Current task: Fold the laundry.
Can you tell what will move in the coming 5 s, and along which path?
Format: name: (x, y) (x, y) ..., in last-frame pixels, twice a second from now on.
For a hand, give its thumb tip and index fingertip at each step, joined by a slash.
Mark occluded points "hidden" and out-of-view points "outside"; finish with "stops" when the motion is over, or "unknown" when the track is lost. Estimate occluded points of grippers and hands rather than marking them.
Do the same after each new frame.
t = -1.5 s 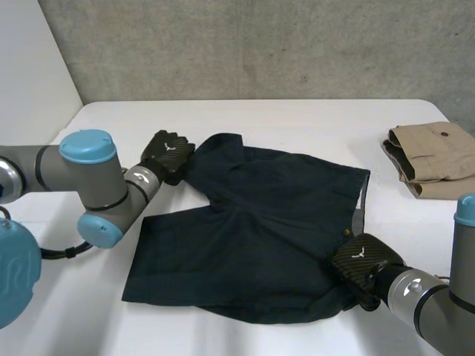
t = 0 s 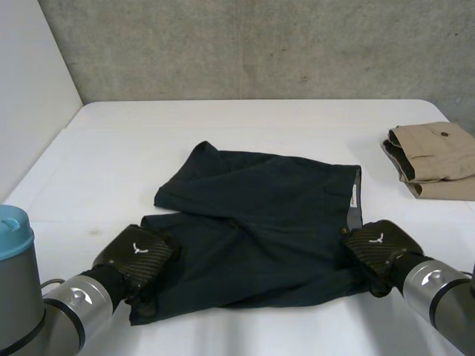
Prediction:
dark navy shorts: (257, 233) (257, 226) (261, 229) (270, 226) (275, 207) (277, 208) stops
left robot hand: (151, 309)/(178, 251) (152, 261)/(172, 221) (131, 253)/(148, 221) (161, 201)/(174, 176) (205, 139)/(215, 113) (208, 155)/(227, 95) (190, 223)/(216, 154) (191, 230)/(214, 161) (193, 237)/(212, 168) (192, 240)/(211, 172) (194, 241)/(211, 173)
right robot hand: (365, 283)/(344, 237) (371, 260)/(351, 223) (396, 245)/(373, 214) (397, 221)/(376, 193) (381, 176)/(366, 148) (385, 178)/(372, 121) (368, 258)/(356, 199) (369, 262)/(356, 205) (371, 267)/(356, 211) (370, 261)/(355, 215) (374, 245)/(361, 213)

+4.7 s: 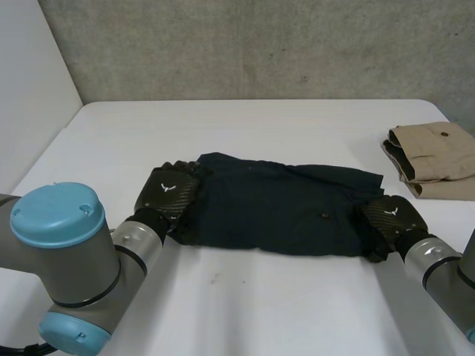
dark navy shorts: (277, 208) (282, 207) (295, 220) (274, 223) (270, 224) (270, 224) (270, 225) (268, 222) (285, 207) (321, 182) (386, 108)
left robot hand: (191, 240)/(211, 172) (195, 243)/(211, 174) (194, 220)/(210, 146) (217, 190)/(234, 115) (225, 185)/(250, 107) (230, 186)/(264, 105) (231, 193)/(269, 110) (232, 200)/(270, 117) (235, 203)/(272, 120) (237, 203)/(272, 120) (235, 200)/(267, 118)
right robot hand: (370, 257)/(355, 216) (378, 238)/(364, 211) (366, 173)/(343, 144) (315, 186)/(279, 141) (312, 207)/(283, 146) (321, 230)/(304, 154) (304, 266)/(283, 197) (288, 270)/(268, 209) (302, 238)/(288, 186) (338, 199)/(325, 162) (414, 116)/(400, 80)

